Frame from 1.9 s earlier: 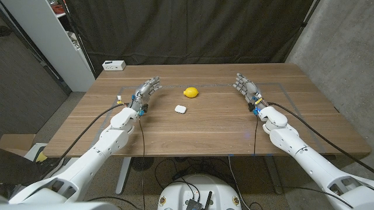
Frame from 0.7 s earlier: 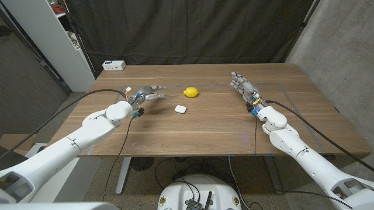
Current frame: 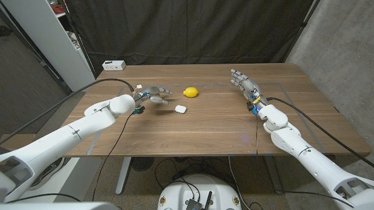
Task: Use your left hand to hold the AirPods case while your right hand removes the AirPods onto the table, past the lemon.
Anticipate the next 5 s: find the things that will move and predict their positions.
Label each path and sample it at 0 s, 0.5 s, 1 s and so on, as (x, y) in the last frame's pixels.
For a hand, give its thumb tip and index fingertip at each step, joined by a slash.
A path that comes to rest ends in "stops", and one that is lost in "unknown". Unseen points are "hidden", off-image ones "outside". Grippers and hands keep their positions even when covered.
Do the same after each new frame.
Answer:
white AirPods case: (181, 109) (181, 109) (181, 109) (181, 110) (182, 105) (184, 94) (186, 84) (188, 77) (192, 73) (194, 73) (197, 75)
left robot hand: (169, 103)/(172, 94) (172, 108)/(176, 99) (176, 112)/(181, 103) (176, 113)/(181, 107) (177, 107)/(182, 101) (178, 97)/(183, 90) (180, 87)/(185, 80) (183, 81)/(187, 73) (186, 77)/(190, 69) (189, 77)/(193, 68) (191, 78)/(195, 69)
right robot hand: (232, 74)/(231, 70) (235, 75)/(234, 71) (238, 76)/(237, 72) (239, 76)/(239, 72) (239, 76)/(239, 71) (236, 75)/(235, 70) (230, 75)/(227, 73) (222, 76)/(219, 77) (213, 77)/(210, 81) (207, 76)/(204, 81) (201, 75)/(199, 80)

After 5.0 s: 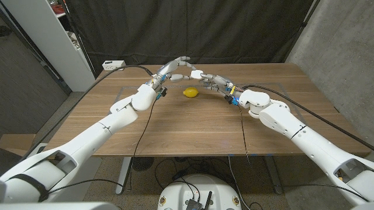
left robot hand: (191, 78)/(195, 69) (192, 80)/(197, 71) (193, 81)/(197, 72) (192, 81)/(197, 73) (191, 79)/(195, 72) (189, 76)/(190, 68) (187, 72)/(185, 66) (186, 71)/(185, 68) (188, 71)/(188, 67) (190, 71)/(189, 67) (191, 71)/(190, 66)
right robot hand: (201, 75)/(199, 80) (198, 75)/(197, 80) (196, 77)/(197, 81) (195, 78)/(197, 81) (195, 78)/(199, 78) (196, 76)/(201, 75) (196, 74)/(202, 72) (194, 73)/(200, 71) stops

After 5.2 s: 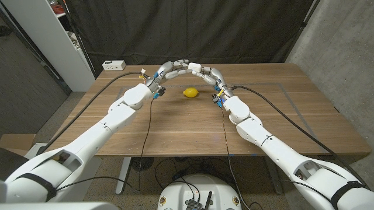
left robot hand: (192, 71)/(190, 65) (192, 70)/(191, 65) (193, 71)/(191, 67) (192, 72)/(190, 68) (188, 72)/(185, 68) (186, 72)/(184, 68) (186, 73)/(184, 69) stops
right robot hand: (192, 72)/(198, 69) (192, 72)/(198, 69) (191, 76)/(198, 71) (191, 76)/(198, 71) (193, 74)/(195, 70) (195, 75)/(194, 69) (195, 73)/(194, 67) (194, 71)/(193, 66) (192, 72)/(191, 66) stops

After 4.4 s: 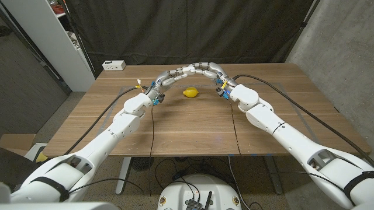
right robot hand: (191, 71)/(189, 66) (191, 70)/(190, 66) (191, 70)/(190, 67) (192, 67)/(190, 67) (193, 65)/(191, 68) (194, 64)/(191, 68) (195, 68)/(190, 67) (197, 72)/(190, 65) (195, 73)/(189, 66) (193, 73)/(189, 68) (191, 72)/(188, 69)

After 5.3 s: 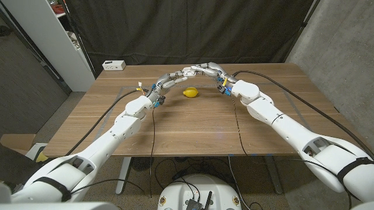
right robot hand: (192, 67)/(189, 69) (192, 66)/(190, 70) (192, 66)/(191, 70) (192, 66)/(192, 72) (193, 65)/(193, 73) (194, 64)/(194, 72) (195, 63)/(194, 69) (197, 63)/(196, 61) (199, 64)/(198, 58) (200, 67)/(198, 59) (198, 71)/(197, 64)

